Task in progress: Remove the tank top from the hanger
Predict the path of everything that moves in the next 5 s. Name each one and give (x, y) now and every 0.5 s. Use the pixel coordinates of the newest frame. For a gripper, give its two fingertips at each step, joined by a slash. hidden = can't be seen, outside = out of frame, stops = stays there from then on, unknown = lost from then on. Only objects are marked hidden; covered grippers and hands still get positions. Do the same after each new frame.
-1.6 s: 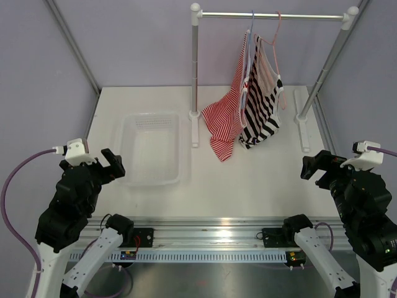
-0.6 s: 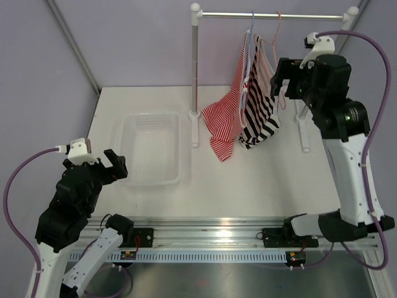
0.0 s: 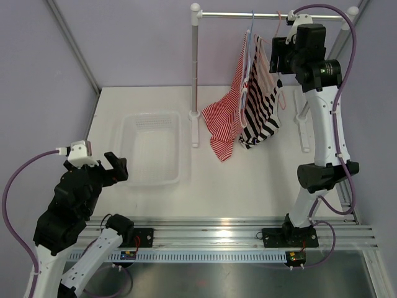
black-and-white striped tank top: (262, 102) (262, 102) (262, 101) (263, 97) (269, 99) (279, 131) (281, 161) (273, 167) (269, 170) stops
pink wire hanger: (274, 60) (274, 60) (274, 60) (277, 56) (289, 61) (301, 104) (299, 149) (291, 159) (286, 164) stops
robot's left gripper: (99, 163)/(125, 158) (101, 163)/(126, 158) (101, 163)/(127, 158) (102, 163)/(127, 159) (102, 163)/(127, 159) (118, 152)/(143, 152) (187, 131)/(207, 141) (227, 117)/(248, 137) (238, 117)/(256, 135) (241, 117)/(255, 130) (248, 122)/(250, 124)
robot's right gripper: (272, 64)/(290, 62) (270, 68)/(280, 66) (275, 66)/(275, 66) (275, 62)/(275, 62) (287, 61)/(287, 61) (309, 109)/(309, 109) (301, 161)/(301, 161) (292, 168)/(292, 168) (288, 169)/(288, 169) stops

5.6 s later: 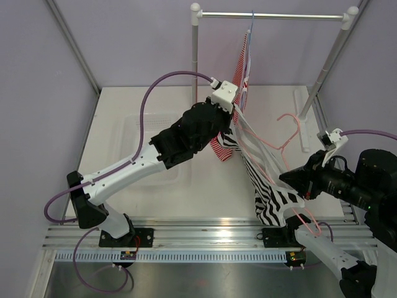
black-and-white striped tank top: (264, 170) (257, 166) (252, 164) (249, 166) (250, 170) (252, 169) (249, 167) (243, 180) (228, 179) stops
pink wire hanger: (280, 166) (279, 163) (272, 159) (270, 161) (273, 149) (279, 105) (304, 67) (332, 69) (313, 101) (282, 93) (291, 64)
robot's left gripper: (233, 108)/(233, 108) (225, 112)/(225, 112) (224, 118)/(224, 118) (210, 107)/(210, 107) (214, 118)/(214, 118) (229, 135)/(229, 135) (210, 162)/(210, 162) (202, 158)/(202, 158) (193, 145)/(193, 145) (193, 150)/(215, 156) (180, 137)/(204, 143)
robot's right gripper: (282, 175)/(282, 175) (281, 171)/(281, 171) (275, 166)/(275, 166) (280, 171)/(280, 171) (289, 171)/(289, 171) (269, 130)/(269, 130) (308, 92)/(308, 92) (320, 92)/(320, 92) (310, 126)/(310, 126) (277, 93)/(277, 93) (293, 68)/(293, 68)

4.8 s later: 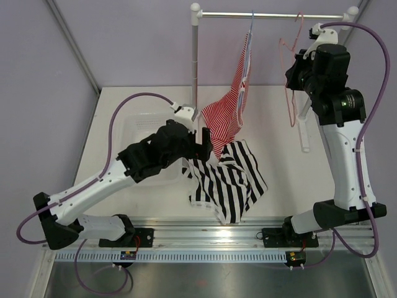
black-and-white striped tank top: (228, 181) (228, 181) (228, 181) (228, 181) (228, 181) (228, 181) (228, 181) (231, 185) (225, 167) (165, 146) (155, 150)
pink wire hanger: (292, 67) (291, 59) (290, 48) (283, 59) stops
robot's left gripper: (189, 140)/(212, 146) (161, 140)/(185, 147) (158, 146)/(183, 154) (160, 146)/(185, 154) (182, 151)/(204, 162) (215, 170)/(234, 183) (229, 184)/(247, 197) (239, 195)/(240, 195) (220, 153)/(220, 153) (148, 124)/(148, 124) (156, 128)/(156, 128)
robot's right gripper: (290, 73)/(290, 73) (290, 65)/(290, 65) (288, 55)/(288, 55) (275, 69)/(288, 70) (295, 78)/(322, 85) (306, 118)/(332, 125) (298, 125)/(323, 130) (306, 126)/(332, 130) (309, 126)/(335, 130) (309, 126)/(336, 130) (304, 126)/(331, 129)

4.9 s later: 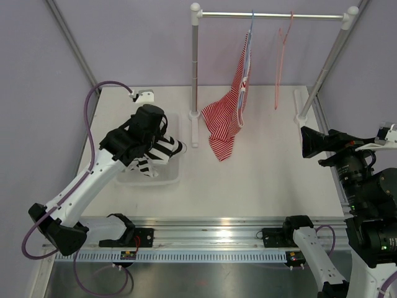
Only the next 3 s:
black-and-white striped tank top: (154, 150) (157, 147) (153, 158) stops
robot's left gripper: (153, 129)/(153, 129) (149, 128)/(150, 128) (133, 137)/(156, 131) (102, 138)/(129, 133) (96, 153)/(122, 147) (94, 158)/(120, 150) (94, 158)/(119, 150)
robot's right gripper: (305, 126)/(331, 129) (301, 127)/(327, 129) (291, 125)/(317, 125) (290, 137)/(319, 138) (304, 159)/(333, 161) (304, 157)/(334, 160) (302, 155)/(331, 158)

